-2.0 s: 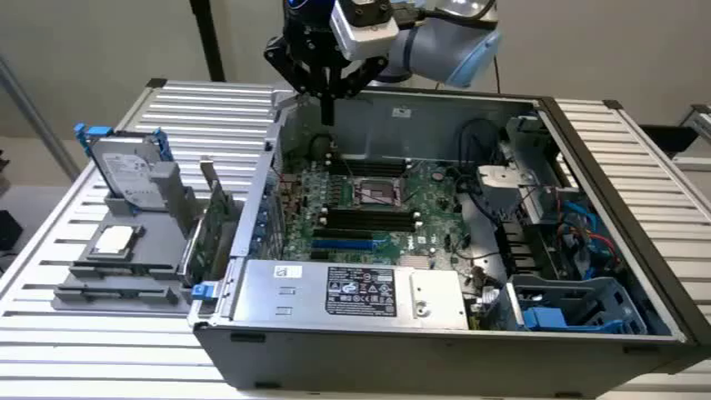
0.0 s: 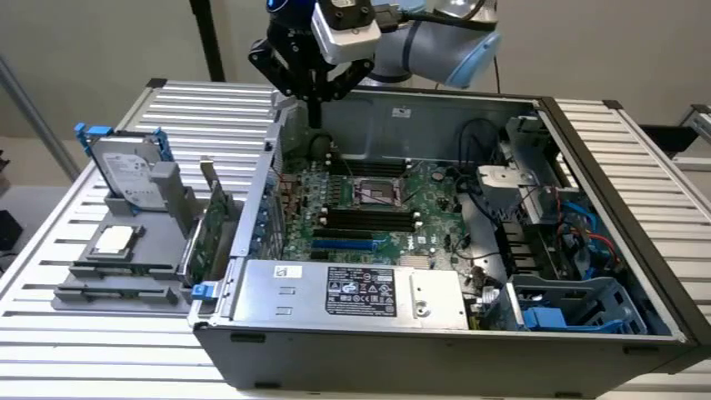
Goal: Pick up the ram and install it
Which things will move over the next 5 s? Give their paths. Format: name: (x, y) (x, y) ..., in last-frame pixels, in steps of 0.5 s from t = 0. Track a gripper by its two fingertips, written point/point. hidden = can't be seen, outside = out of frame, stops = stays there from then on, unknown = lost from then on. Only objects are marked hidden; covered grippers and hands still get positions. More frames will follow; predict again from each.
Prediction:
gripper: (330, 111)/(330, 111) (312, 116)/(312, 116) (294, 121)/(294, 121) (275, 126)/(275, 126) (255, 132)/(255, 132) (234, 138)/(234, 138) (214, 144)/(214, 144) (194, 151)/(194, 151) (174, 159)/(174, 159) (154, 167)/(154, 167) (136, 177)/(136, 177)

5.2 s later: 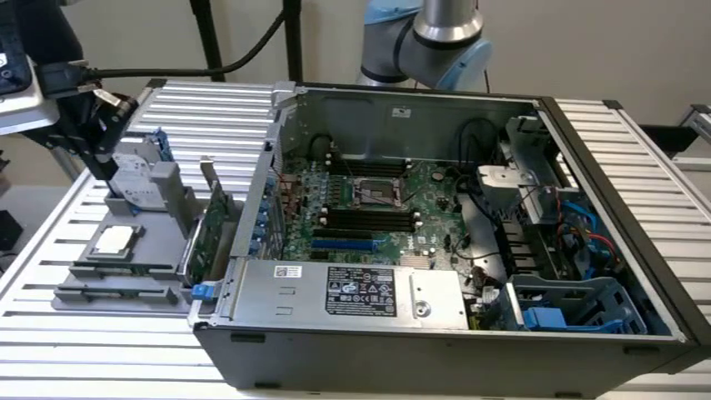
gripper: (128, 181)/(128, 181) (109, 192)/(109, 192) (87, 202)/(87, 202) (73, 209)/(73, 209) stops

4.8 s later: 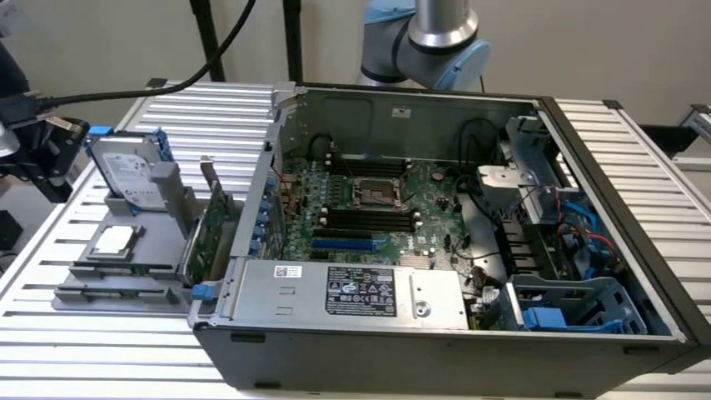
gripper: (73, 212)/(73, 212) (73, 214)/(73, 214) (73, 216)/(73, 216) (74, 219)/(74, 219) (75, 221)/(75, 221) (75, 224)/(75, 224) (76, 226)/(76, 226) (77, 229)/(77, 229) (78, 232)/(78, 232) stops

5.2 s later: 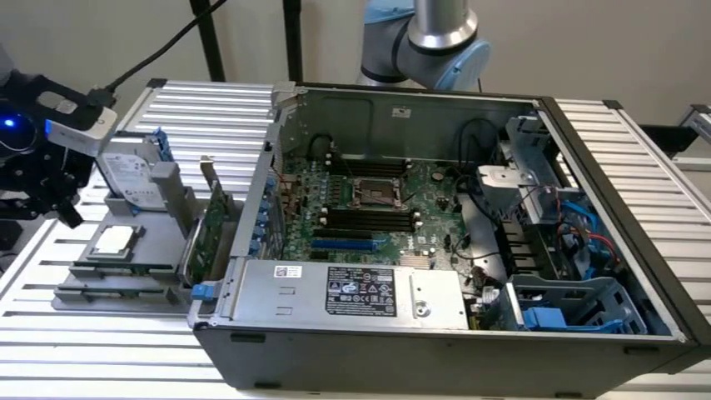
gripper: (79, 238)/(79, 238) (80, 240)/(80, 240) (80, 243)/(80, 243) (81, 245)/(81, 245) (81, 247)/(81, 247) (82, 249)/(82, 249) (83, 253)/(83, 253) (85, 259)/(85, 259) (93, 225)/(77, 295) (97, 232)/(83, 302) (100, 240)/(87, 310)

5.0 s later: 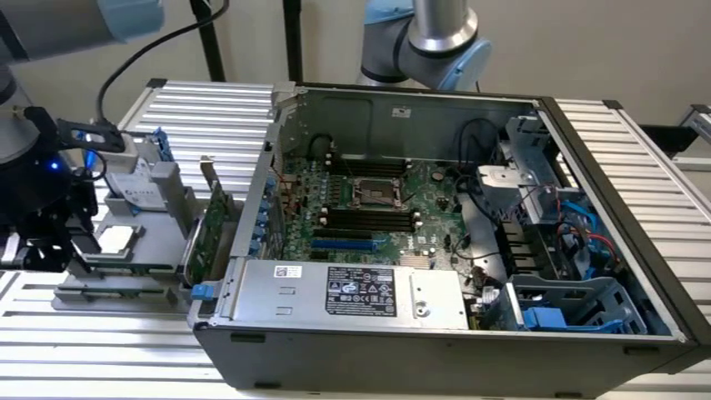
gripper: (100, 240)/(87, 310) (105, 245)/(94, 315) (110, 250)/(100, 319) (114, 254)/(105, 322) (117, 258)/(109, 326) (119, 262)/(112, 329) (122, 266)/(115, 333) (124, 270)/(118, 336) stops

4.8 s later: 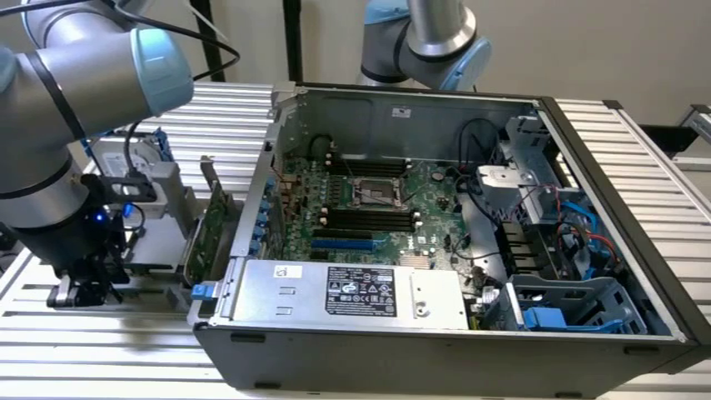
green RAM stick: (116, 293) (116, 293) (116, 292) (116, 290) (116, 290) (116, 290) (115, 290) (114, 289) (110, 283) (103, 275) (94, 266)
gripper: (125, 272)/(120, 337) (126, 307)/(126, 307) (127, 307)/(127, 307) (127, 307)/(127, 307) (127, 307)/(127, 307) (127, 307)/(127, 307) (127, 306)/(127, 306) (127, 306)/(127, 306) (124, 302)/(124, 302) (119, 294)/(119, 294) (113, 285)/(113, 285)

